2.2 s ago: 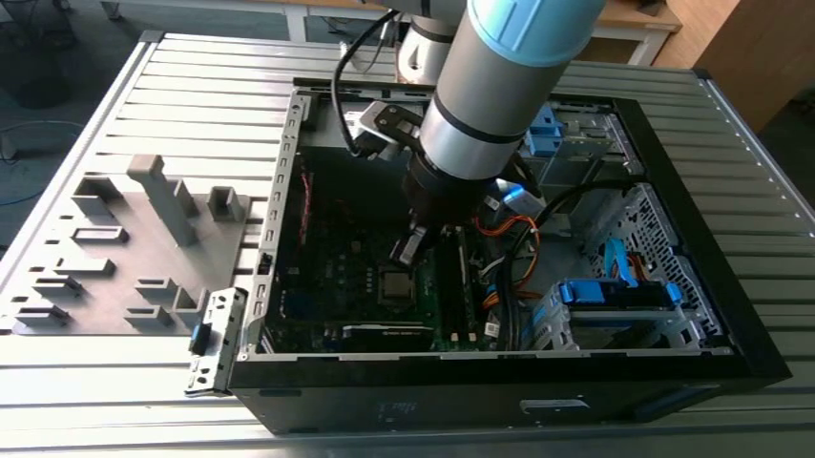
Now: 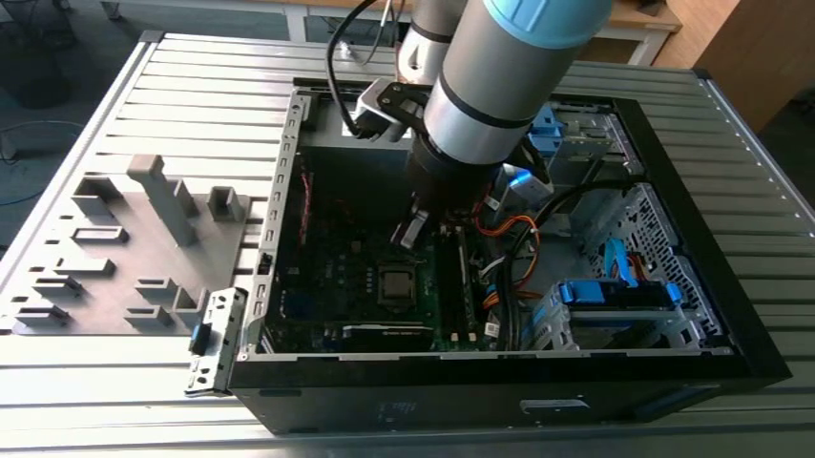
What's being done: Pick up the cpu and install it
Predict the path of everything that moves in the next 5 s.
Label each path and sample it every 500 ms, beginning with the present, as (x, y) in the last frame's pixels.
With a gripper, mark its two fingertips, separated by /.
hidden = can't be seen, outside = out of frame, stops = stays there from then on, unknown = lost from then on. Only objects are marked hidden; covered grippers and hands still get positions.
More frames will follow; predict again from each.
gripper: (411, 247)/(411, 248) (410, 248)/(410, 248) (413, 248)/(413, 249) (417, 251)/(417, 252) (422, 253)/(422, 254) (425, 255)/(425, 255) (426, 257)/(425, 258) (425, 261)/(425, 261) stops

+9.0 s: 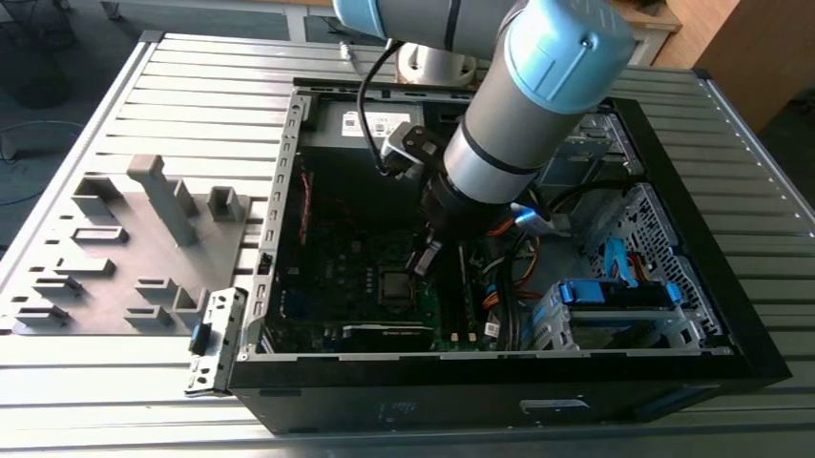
gripper: (419, 273)/(419, 273) (418, 276)/(417, 276) (417, 279)/(417, 279) (417, 282)/(417, 282) (417, 283)/(417, 283) (418, 284)/(418, 284) stops

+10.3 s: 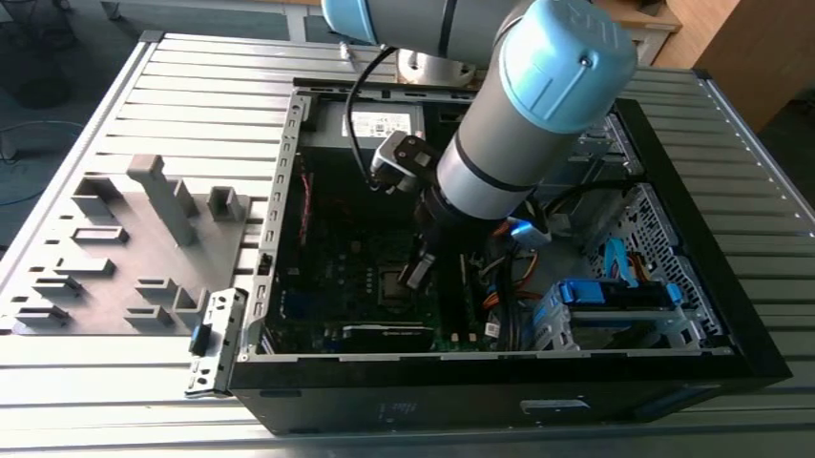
gripper: (414, 282)/(413, 282) (414, 277)/(414, 277) (414, 270)/(414, 271) (415, 265)/(414, 266) stops

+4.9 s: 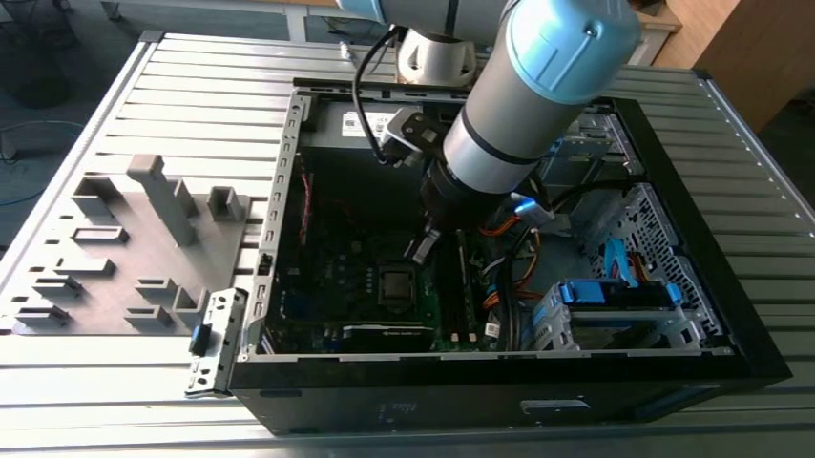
gripper: (418, 260)/(418, 260) (418, 263)/(418, 264) (418, 270)/(418, 271) (419, 274)/(419, 274) (422, 274)/(422, 275) (423, 277)/(423, 277) (423, 281)/(423, 281) (423, 285)/(423, 285) stops

